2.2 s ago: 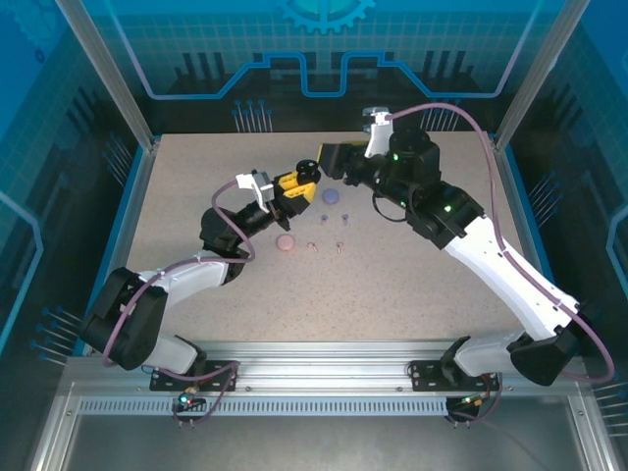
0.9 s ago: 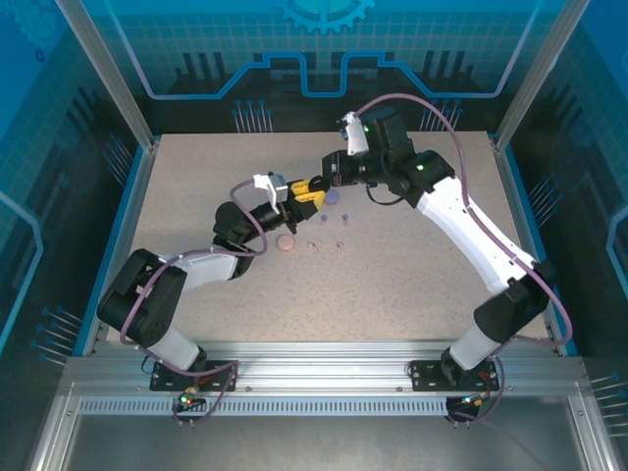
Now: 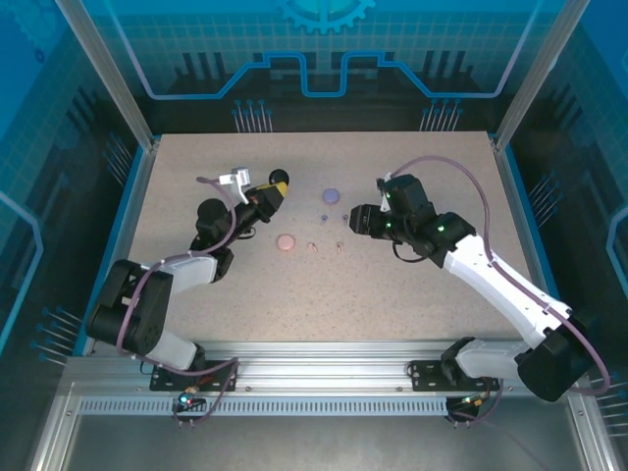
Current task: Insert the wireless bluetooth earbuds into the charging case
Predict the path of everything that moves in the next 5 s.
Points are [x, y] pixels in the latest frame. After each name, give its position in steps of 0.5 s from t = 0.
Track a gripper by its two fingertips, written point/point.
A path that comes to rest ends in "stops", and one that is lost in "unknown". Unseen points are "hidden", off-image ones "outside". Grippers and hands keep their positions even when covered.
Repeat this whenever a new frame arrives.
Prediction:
black charging case: [279, 179] [269, 204] [255, 231] [255, 245] [252, 249] stops
robot's left gripper: [280, 185]/[284, 185] [269, 211]/[272, 209] [256, 237]/[259, 234] [256, 254]/[260, 250] [248, 257]/[256, 249] [232, 241]/[245, 228] [207, 217]/[230, 197] [194, 212]/[216, 190] [187, 211]/[210, 188] stops
robot's right gripper: [354, 218]/[372, 220] [360, 227]/[380, 229] [333, 236]/[354, 236] [319, 232]/[340, 230] [308, 230]/[333, 226] [295, 229]/[321, 224] [277, 232]/[303, 227] [273, 236]/[297, 230] [272, 243]/[294, 238] [274, 245]/[295, 241] [276, 244]/[290, 242]

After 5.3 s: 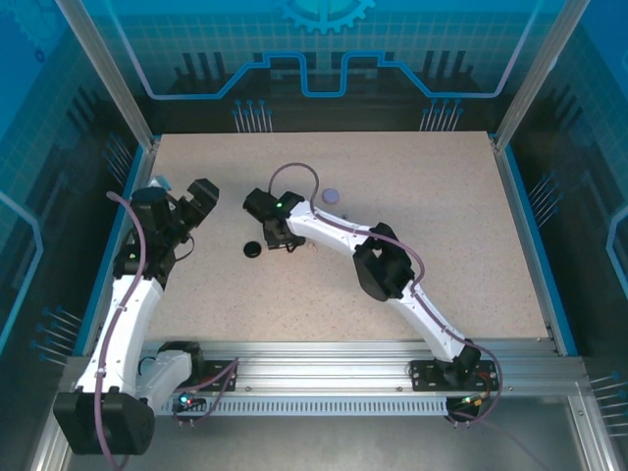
pink charging case: [286, 242] hidden hidden hidden hidden hidden hidden hidden [312, 190] stops
robot's left gripper: [191, 213]/[211, 188] [229, 213]/[250, 193] [262, 208]/[277, 196] [291, 210]/[301, 205] [308, 212]/[315, 209] [314, 205]/[320, 203] [317, 204]/[322, 203] [320, 201]/[322, 201] [317, 198]/[319, 198] [309, 193]/[311, 193] [315, 196]/[317, 196]
robot's right gripper: [279, 242]/[293, 240] [299, 197]/[315, 198] [319, 191]/[333, 198] [317, 187]/[329, 197] [316, 190]/[328, 200] [315, 190]/[326, 200] [315, 192]/[325, 204] [315, 190]/[326, 203] [325, 169]/[344, 190] [338, 184]/[363, 191] [322, 187]/[341, 181]

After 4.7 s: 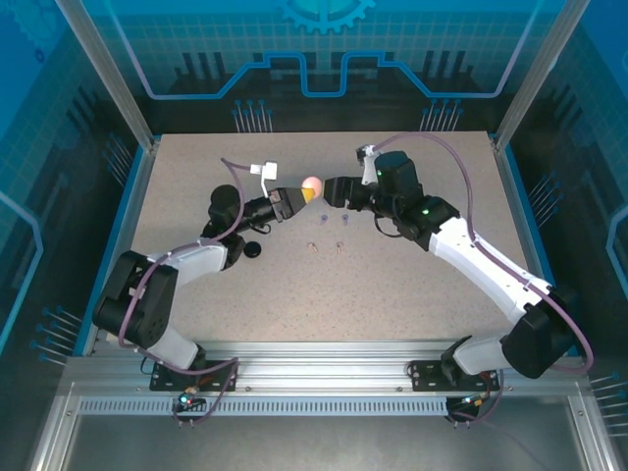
pink charging case: [312, 186] [313, 188] [314, 190] [314, 190] [314, 188] [314, 187] [314, 186] [317, 182] [329, 171] [331, 168] [332, 166]
robot's left gripper: [312, 192]/[313, 193] [315, 197]/[317, 198] [314, 199]/[315, 199] [313, 196]/[315, 197] [313, 194]/[315, 195] [313, 193]/[315, 194] [314, 192]/[315, 193] [312, 192]/[317, 195] [305, 169]/[313, 174] [313, 159]/[323, 165] [318, 170]/[326, 176]
robot's right gripper: [327, 186]/[351, 185] [318, 188]/[337, 182] [329, 192]/[343, 189] [333, 197]/[346, 195] [328, 195]/[338, 194] [322, 195]/[330, 193] [320, 189]/[324, 188] [322, 187]/[322, 187] [341, 167]/[341, 167] [345, 165]/[345, 165] [339, 166]/[339, 166]

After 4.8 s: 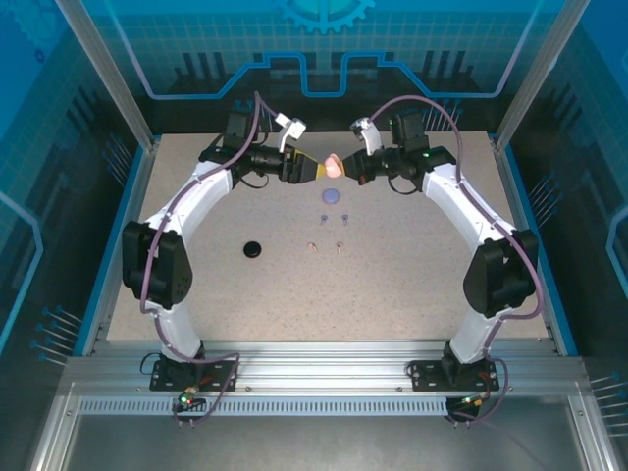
pink charging case: [333, 166] [330, 167] [327, 169] [326, 170] [326, 169] [324, 170] [311, 167] [287, 151] [267, 138] [262, 135] [261, 134]
robot's left gripper: [316, 165]/[325, 171] [321, 174]/[328, 180] [323, 176]/[329, 181] [325, 177]/[329, 180] [326, 179]/[328, 181] [326, 178]/[328, 180] [312, 177]/[314, 179] [289, 159]/[293, 162] [268, 143]/[273, 146] stops
robot's right gripper: [340, 167]/[340, 167] [337, 166]/[337, 166] [333, 171]/[333, 171] [332, 172]/[332, 172] [333, 170]/[333, 170] [332, 169]/[341, 163] [344, 165]/[360, 157] [322, 211]/[342, 207] [308, 242]/[325, 238] [304, 244]/[318, 238] [304, 246]/[317, 241]

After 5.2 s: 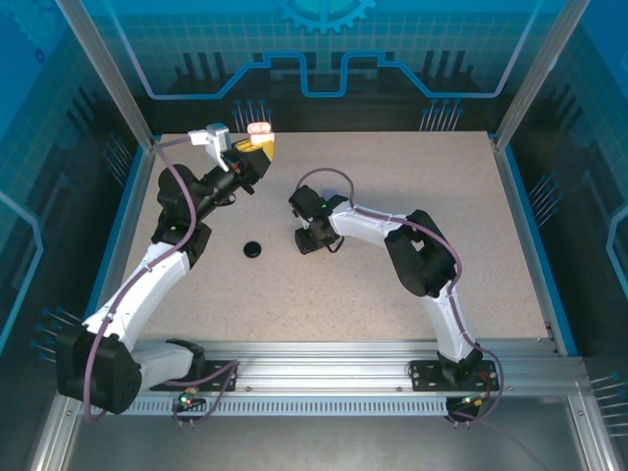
pink charging case: [261, 134] [261, 134] [262, 136] [267, 146] [273, 155] [285, 166] [301, 175] stops
robot's left gripper: [265, 141]/[270, 143] [265, 140]/[270, 143] [265, 141]/[270, 143] [266, 149]/[271, 152] [271, 158]/[275, 163] [288, 169]/[294, 175] [304, 178]/[310, 185] stops
robot's right gripper: [305, 247]/[317, 242] [307, 246]/[317, 242] [309, 245]/[315, 243] [306, 231]/[311, 229] [321, 192]/[327, 190] [332, 157]/[339, 155] [312, 162]/[319, 159] [301, 166]/[308, 162] [301, 170]/[307, 166] stops

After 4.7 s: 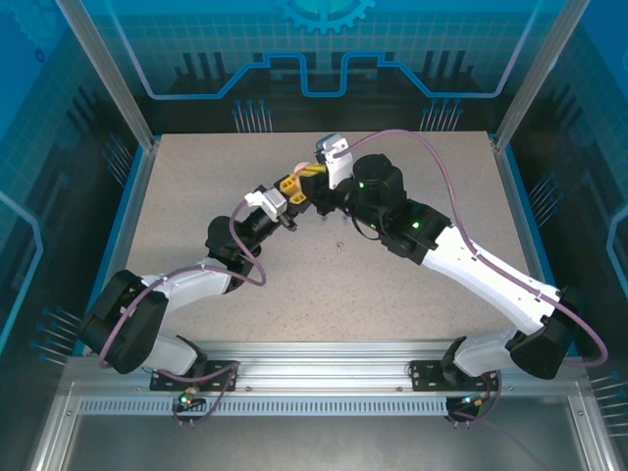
pink charging case: [304, 175] [305, 176] [306, 176] [306, 176] [307, 176] [307, 176] [307, 177] [306, 177] [302, 175] [294, 176] [284, 181]
pink earbud: hidden [302, 178] hidden [301, 177] [302, 177] [303, 177] [303, 178] hidden hidden [291, 179] [281, 184]
robot's left gripper: [307, 178]/[313, 184] [308, 178]/[314, 185] [309, 179]/[315, 185] [309, 179]/[315, 185] [309, 178]/[315, 185] [310, 179]/[316, 186] [310, 179]/[316, 186] [310, 179]/[316, 185] [308, 177]/[314, 184] [296, 180]/[303, 186] [287, 183]/[293, 189]
robot's right gripper: [302, 174]/[307, 170] [309, 167]/[314, 164] [301, 170]/[305, 167] [307, 165]/[310, 163] [303, 167]/[305, 165] [308, 168]/[310, 167] [306, 171]/[308, 170] [294, 183]/[308, 172] [326, 152]/[352, 140] [342, 184]/[366, 184] [332, 226]/[352, 225]

